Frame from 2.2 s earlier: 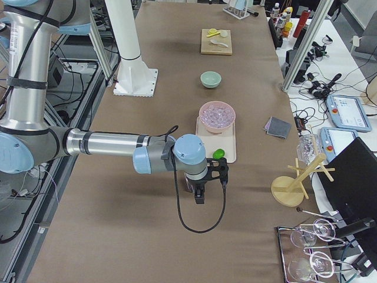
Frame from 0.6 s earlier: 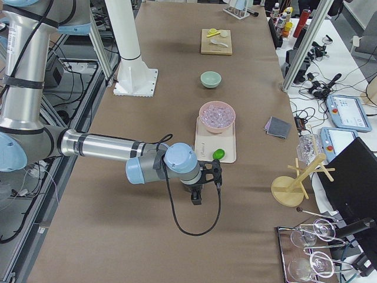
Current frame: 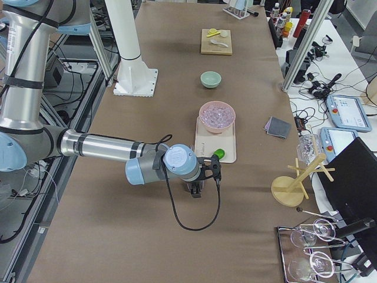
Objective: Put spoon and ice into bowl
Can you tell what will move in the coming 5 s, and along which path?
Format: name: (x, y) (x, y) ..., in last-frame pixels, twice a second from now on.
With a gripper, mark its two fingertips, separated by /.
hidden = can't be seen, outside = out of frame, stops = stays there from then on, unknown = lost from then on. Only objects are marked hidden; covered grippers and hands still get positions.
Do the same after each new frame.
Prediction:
white spoon: (219, 42) (219, 42) (219, 42) (219, 42) (219, 42) (219, 43) (219, 44) (220, 45) (215, 61) (211, 74) (212, 75)
robot's left gripper: (208, 2)/(206, 4) (212, 7)/(211, 9) (216, 22)/(214, 26) (220, 35)/(217, 38) (221, 40)/(218, 44) (221, 43)/(219, 46) (220, 44)/(219, 45) (222, 46)/(221, 47) (217, 63)/(216, 64) (210, 74)/(210, 75) (210, 75)/(210, 76)
robot's right gripper: (197, 168)/(199, 190) (200, 154)/(202, 175) (207, 140)/(209, 159) (214, 123)/(214, 141) (214, 119)/(215, 136) (214, 119)/(214, 135) (213, 119)/(214, 135) (214, 116)/(214, 133) (216, 107)/(216, 123) (215, 103)/(216, 118) (215, 103)/(215, 118)

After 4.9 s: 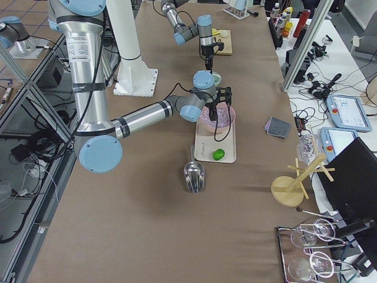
white spoon: (211, 75) (215, 80) (216, 81) (216, 81) (216, 81) (216, 81) (216, 81) (216, 81) (216, 81) hidden hidden
clear ice cube: (217, 123) (217, 123) hidden hidden hidden hidden hidden hidden (218, 120) (217, 111) (214, 91)
robot's left gripper: (210, 75)/(210, 76) (213, 73)/(211, 76) (215, 70)/(213, 74) (216, 69)/(214, 73) (217, 69)/(214, 73) (216, 69)/(214, 73) (217, 69)/(214, 73) (217, 68)/(215, 72) (217, 68)/(215, 72) (219, 65)/(216, 69) (224, 46)/(220, 49)
robot's right gripper: (215, 103)/(215, 118) (214, 104)/(214, 118) (216, 105)/(216, 118) (220, 111)/(218, 122) (220, 115)/(218, 126) (220, 117)/(219, 127) (220, 119)/(219, 125) (221, 118)/(220, 122) (222, 117)/(222, 120) (221, 106)/(221, 110) (219, 82)/(218, 85)

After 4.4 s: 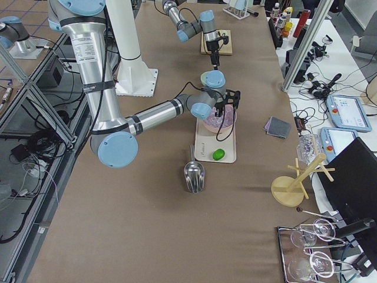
clear ice cube: (219, 116) (215, 97) (211, 77) (208, 73) hidden hidden hidden (210, 82) stops
robot's left gripper: (218, 67)/(216, 71) (222, 52)/(219, 56) (227, 31)/(223, 33) (227, 27)/(223, 30) (229, 23)/(225, 26) (228, 5)/(225, 8) outside outside outside outside outside
robot's right gripper: (222, 111)/(221, 114) (220, 88)/(219, 91) (216, 71)/(215, 74) (214, 66)/(212, 72) (215, 70)/(211, 82) (226, 100)/(224, 114) (223, 140)/(226, 157) (209, 171)/(213, 191) (208, 176)/(211, 197) (207, 176)/(211, 196) (205, 175)/(208, 195)

